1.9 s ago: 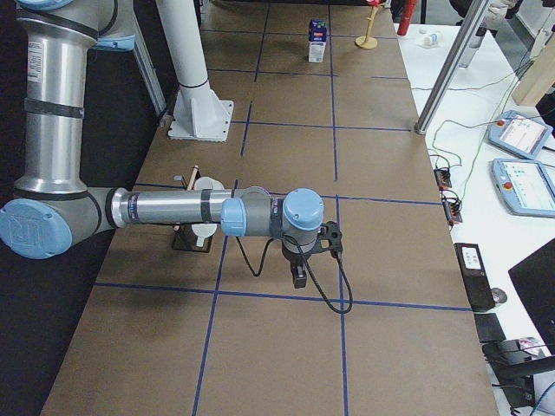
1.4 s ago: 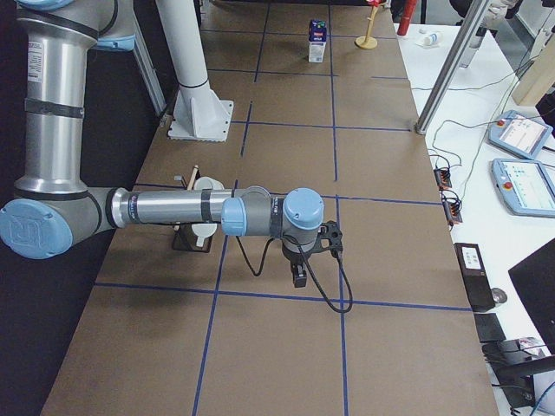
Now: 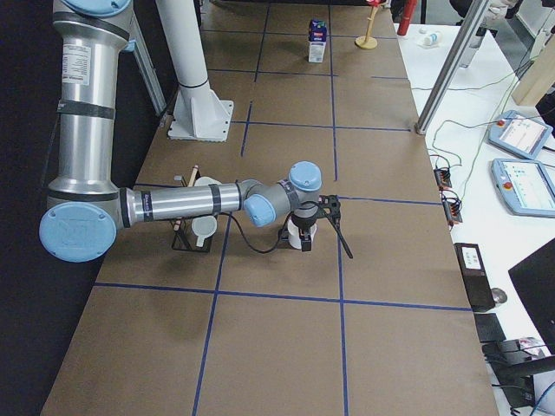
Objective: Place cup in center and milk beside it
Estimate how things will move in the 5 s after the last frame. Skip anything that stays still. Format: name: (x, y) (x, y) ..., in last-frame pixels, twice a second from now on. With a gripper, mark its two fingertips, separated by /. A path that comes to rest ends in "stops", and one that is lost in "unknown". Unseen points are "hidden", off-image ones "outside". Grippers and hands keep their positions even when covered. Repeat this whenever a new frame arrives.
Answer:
white cup with dark handle: (300, 234) (300, 234) (301, 232) (310, 202) (320, 172) (322, 142) (320, 127) stops
left gripper: (306, 251)/(306, 243) (306, 251)/(306, 242) (307, 249)/(306, 240) (315, 216)/(314, 207) (322, 182)/(322, 174) (322, 151)/(322, 143) (318, 132)/(320, 124) (319, 127)/(321, 121) (322, 133)/(324, 128) (331, 177)/(334, 171) (341, 220)/(344, 215)

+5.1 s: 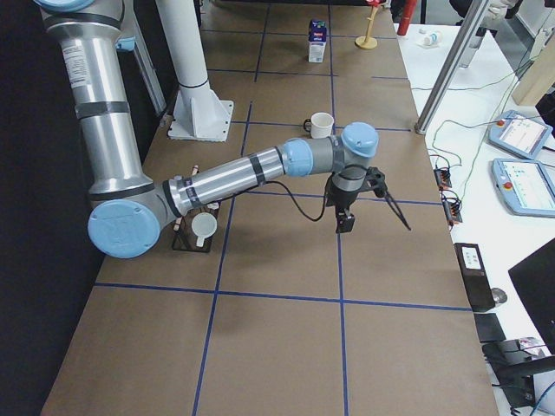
blue and white milk carton: (317, 41) (317, 41) (317, 41) (317, 41) (317, 41) (317, 41) (319, 52) (320, 69) (320, 81) (319, 89) (319, 97)
left gripper: (343, 233)/(347, 228) (328, 248)/(330, 243) (313, 264)/(314, 258) (301, 276)/(301, 270) stops
right gripper: outside outside outside (326, 19)/(326, 15) (323, 22)/(323, 18) (321, 26)/(321, 22) (322, 39)/(322, 34) (325, 55)/(325, 50) (327, 66)/(327, 61) (329, 72)/(329, 67) (331, 78)/(331, 74)

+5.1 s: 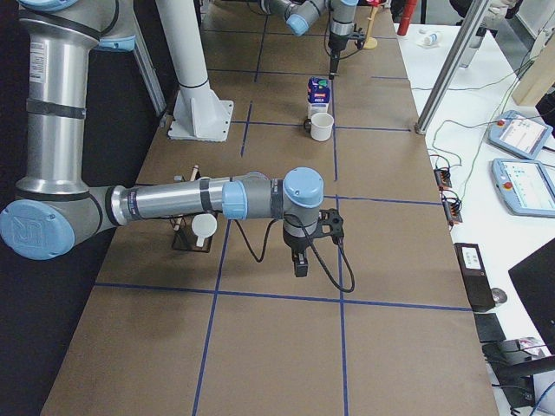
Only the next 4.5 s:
right gripper: (331, 80)/(332, 75) (332, 49)/(333, 46) (333, 21)/(334, 17) outside outside outside outside outside outside outside

